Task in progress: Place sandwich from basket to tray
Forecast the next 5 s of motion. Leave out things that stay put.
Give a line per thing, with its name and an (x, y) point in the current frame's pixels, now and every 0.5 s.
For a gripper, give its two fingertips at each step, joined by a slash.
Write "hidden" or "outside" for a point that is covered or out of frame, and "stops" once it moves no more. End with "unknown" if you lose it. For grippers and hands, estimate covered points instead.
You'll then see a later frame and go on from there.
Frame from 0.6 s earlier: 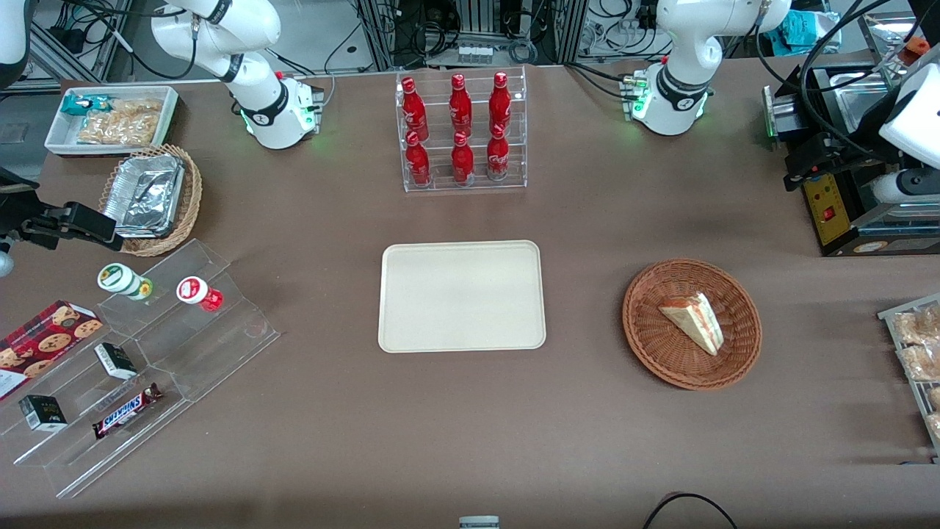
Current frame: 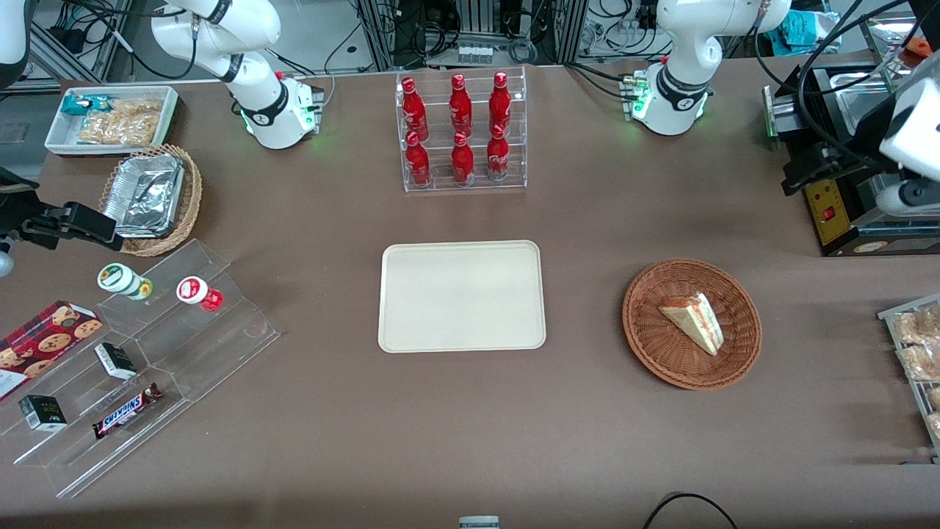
triangular sandwich: (695, 320) (695, 320) (695, 320) (695, 320) (694, 320) (669, 320) (570, 312) (512, 302) (466, 294) stops
gripper: (787, 190)/(849, 180) (743, 264)/(791, 242) (704, 318)/(736, 289) (686, 321)/(714, 293) (684, 316)/(702, 298) (672, 311)/(682, 303) (552, 285)/(564, 281) (480, 278)/(492, 277) (461, 279)/(474, 279) (451, 277)/(487, 275) (545, 281)/(594, 275)

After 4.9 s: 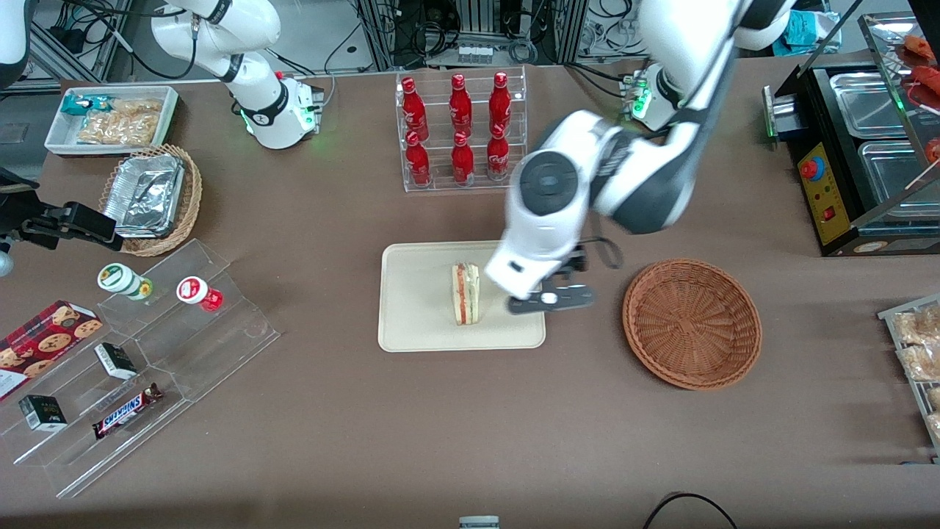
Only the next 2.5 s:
gripper: (515, 282)/(563, 275) (645, 257)/(698, 251) (737, 215)/(793, 208) (774, 203)/(832, 194) (798, 203)/(857, 195) (801, 228)/(862, 221)

